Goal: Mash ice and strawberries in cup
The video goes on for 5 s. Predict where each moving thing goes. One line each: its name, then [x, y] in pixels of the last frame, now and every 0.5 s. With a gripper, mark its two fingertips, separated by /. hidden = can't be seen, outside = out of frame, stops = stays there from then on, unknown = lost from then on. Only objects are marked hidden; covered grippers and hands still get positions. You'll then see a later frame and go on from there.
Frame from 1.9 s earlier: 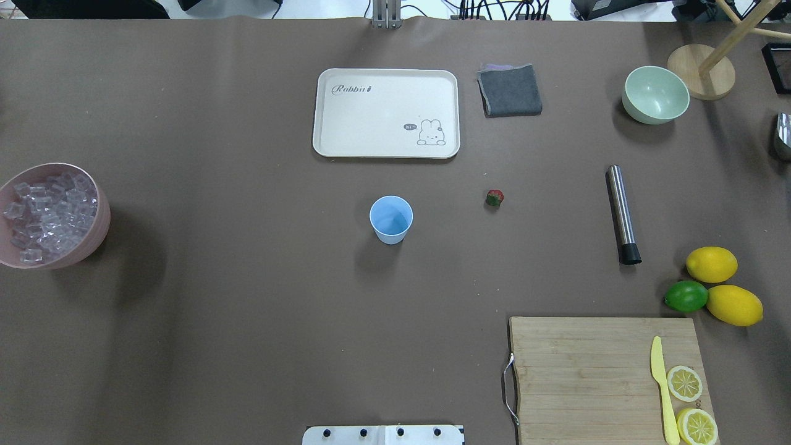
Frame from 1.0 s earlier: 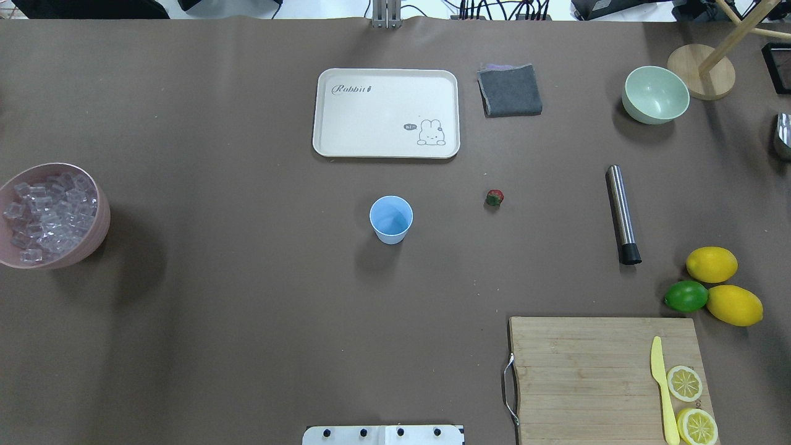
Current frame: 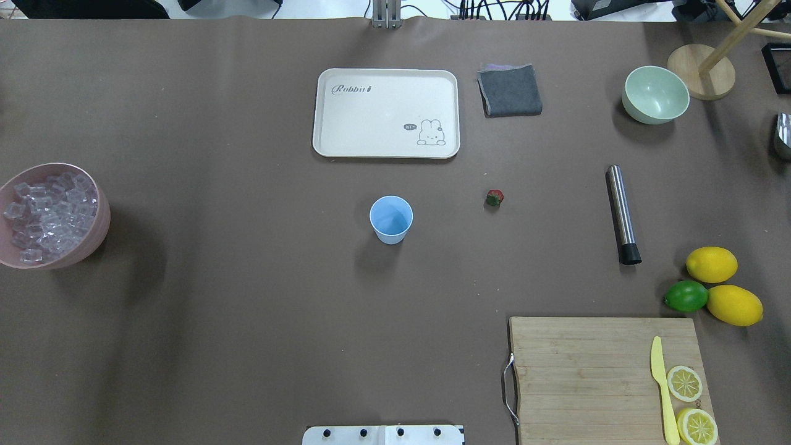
robot's left gripper: outside outside outside outside/[6, 154] [8, 182]/[51, 192] [14, 219]/[56, 230] [27, 222]/[68, 234] [31, 221]/[71, 232] stops

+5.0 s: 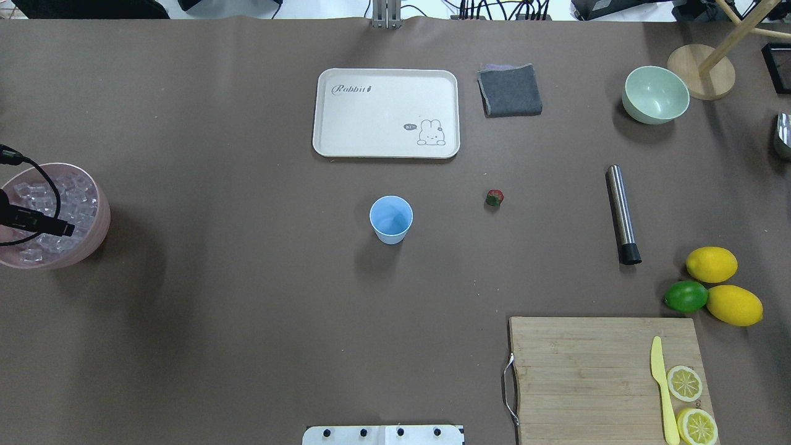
clear ice cube: [69, 219] [69, 219] [69, 219] [69, 219] [69, 219] [69, 218] [69, 217] [68, 215] [68, 207] [65, 179] [95, 142]
robot's left gripper: [36, 221]/[72, 231] [40, 220]/[73, 229] [41, 220]/[73, 230] [42, 221]/[73, 230] [44, 222]/[73, 230] [50, 223]/[71, 229] [53, 223]/[73, 229] [61, 223]/[71, 227] [62, 216]/[72, 219] [61, 191]/[70, 194] [90, 152]/[100, 153]

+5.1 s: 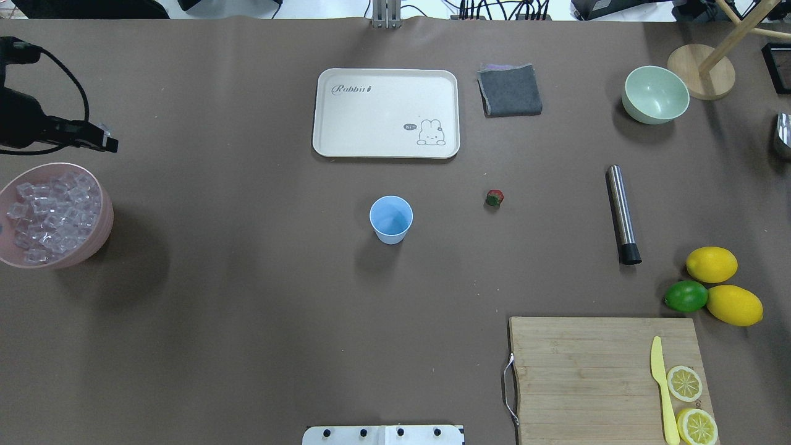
clear ice cube: [105, 132] [198, 140] [286, 159] [357, 176] [378, 191] [379, 190] [382, 189] [383, 188] [383, 187] [384, 186] [384, 199]
robot's left gripper: [109, 147]/[119, 147] [209, 156]/[219, 156] [300, 177]/[310, 176] [358, 189]/[369, 187] [385, 206]/[396, 204] [385, 202]/[397, 200] [387, 201]/[398, 200] [389, 201]/[401, 200] [391, 198]/[402, 197] [388, 196]/[399, 194] [380, 197]/[408, 194]

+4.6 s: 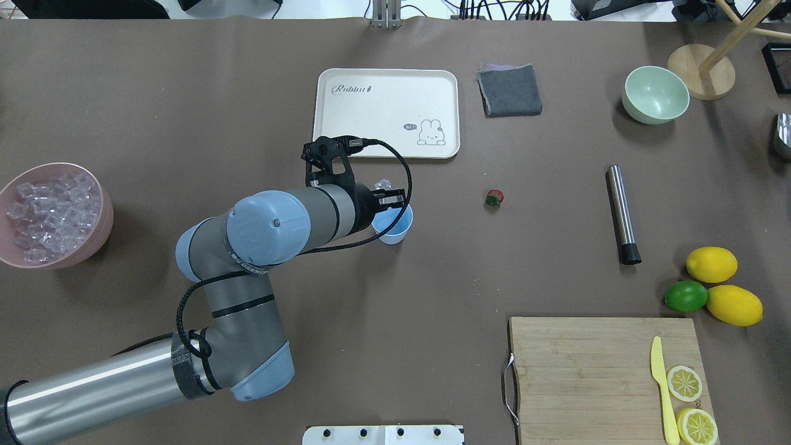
clear ice cube: [384, 185] [384, 201] [384, 218] [384, 230] stops
robot's left gripper: [388, 196]/[399, 194] [380, 198]/[408, 194] [374, 196]/[407, 193] [302, 188]/[345, 189] [187, 174]/[228, 187] [77, 172]/[115, 189] [20, 207]/[58, 224] [18, 219]/[56, 234] [45, 222]/[78, 235] [48, 225]/[76, 235] [56, 229]/[80, 238]

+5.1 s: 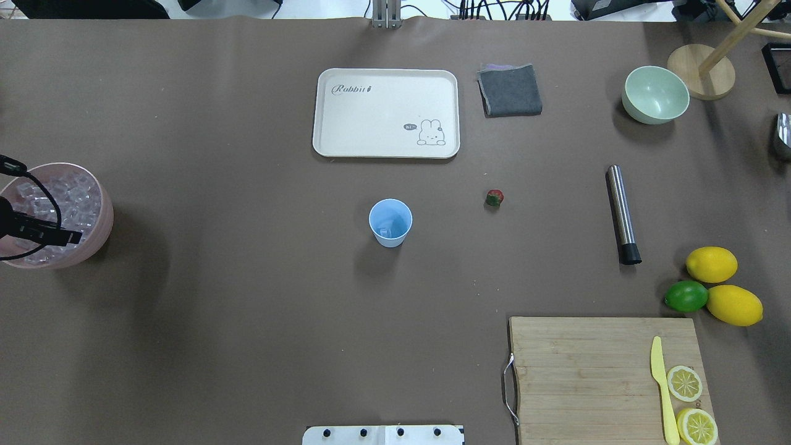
clear ice cube: [77, 236] [77, 236] [77, 235] [79, 228] [89, 203] [147, 163] [305, 182] [355, 186] [387, 192] [397, 214] [396, 219]
robot's left gripper: [56, 229]/[80, 239] [57, 231]/[78, 239] [64, 232]/[76, 236] [67, 226]/[78, 230] [87, 187]/[98, 190] [173, 162]/[184, 161] [303, 183]/[315, 180] [371, 188]/[383, 186] [378, 191]/[391, 189] [387, 210]/[400, 208] [380, 212]/[402, 208]

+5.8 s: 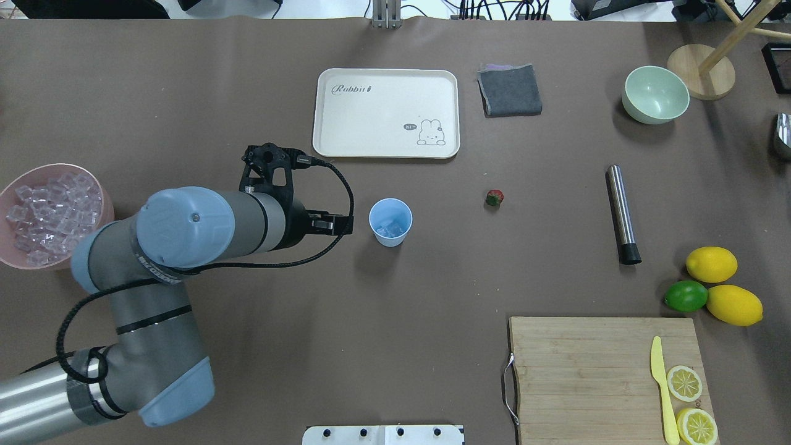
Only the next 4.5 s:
robot's left gripper: [301, 215]/[348, 221] [193, 187]/[240, 203] [56, 184]/[98, 209] [17, 207]/[56, 230] [6, 217]/[45, 240] [12, 231]/[48, 253] [23, 241]/[57, 265] [24, 246]/[53, 267] [28, 249]/[51, 266] [35, 253]/[48, 262]

